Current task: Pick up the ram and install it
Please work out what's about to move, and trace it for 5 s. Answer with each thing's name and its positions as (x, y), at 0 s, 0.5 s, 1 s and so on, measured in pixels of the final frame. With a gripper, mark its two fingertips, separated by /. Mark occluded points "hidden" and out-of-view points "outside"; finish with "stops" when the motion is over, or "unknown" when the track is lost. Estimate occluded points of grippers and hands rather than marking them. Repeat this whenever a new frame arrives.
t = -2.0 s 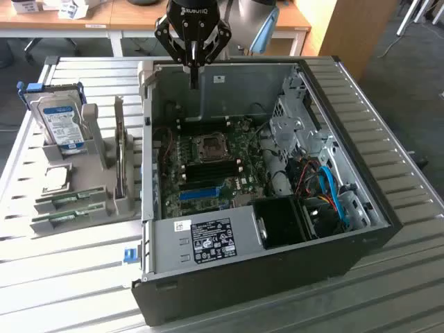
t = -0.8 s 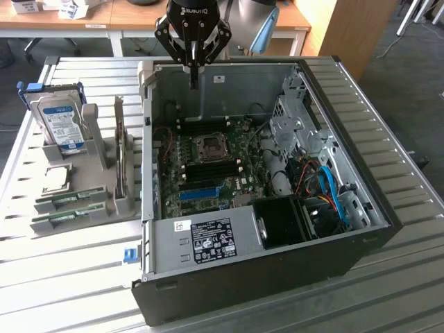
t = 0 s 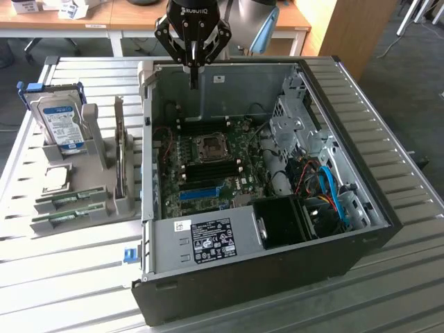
black Robotiq gripper: (192, 88)/(196, 88) (187, 88)/(191, 88) (181, 88)/(185, 88) (175, 89)/(179, 89) (170, 89)/(174, 89) (164, 90)/(168, 90) (155, 90)/(159, 90) (145, 91)/(149, 91) (135, 92)/(139, 92) (125, 92)/(129, 92) (115, 93)/(119, 93)

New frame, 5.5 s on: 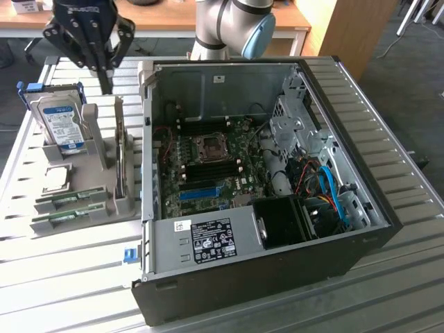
black Robotiq gripper: (105, 94)/(110, 94) (96, 94)/(100, 94) (87, 95)/(91, 95) (78, 96)/(82, 96) (70, 96)/(74, 96) (60, 97)/(65, 97) (51, 98)/(55, 98) (44, 99)/(48, 98) (41, 100)/(45, 99) stops

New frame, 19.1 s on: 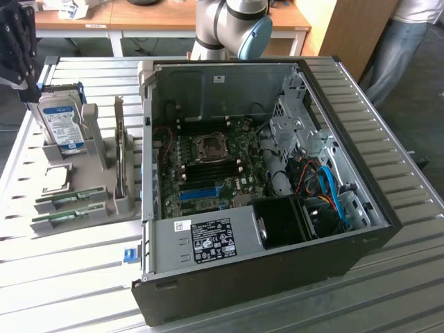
black Robotiq gripper: (30, 101)/(32, 99) (30, 102)/(31, 99) (29, 102)/(31, 99) (29, 103)/(31, 99) (29, 103)/(31, 99) (29, 103)/(31, 99) (29, 104)/(30, 101) (28, 107)/(30, 103) (31, 112)/(32, 108) (33, 117)/(35, 113) (36, 122)/(37, 118)

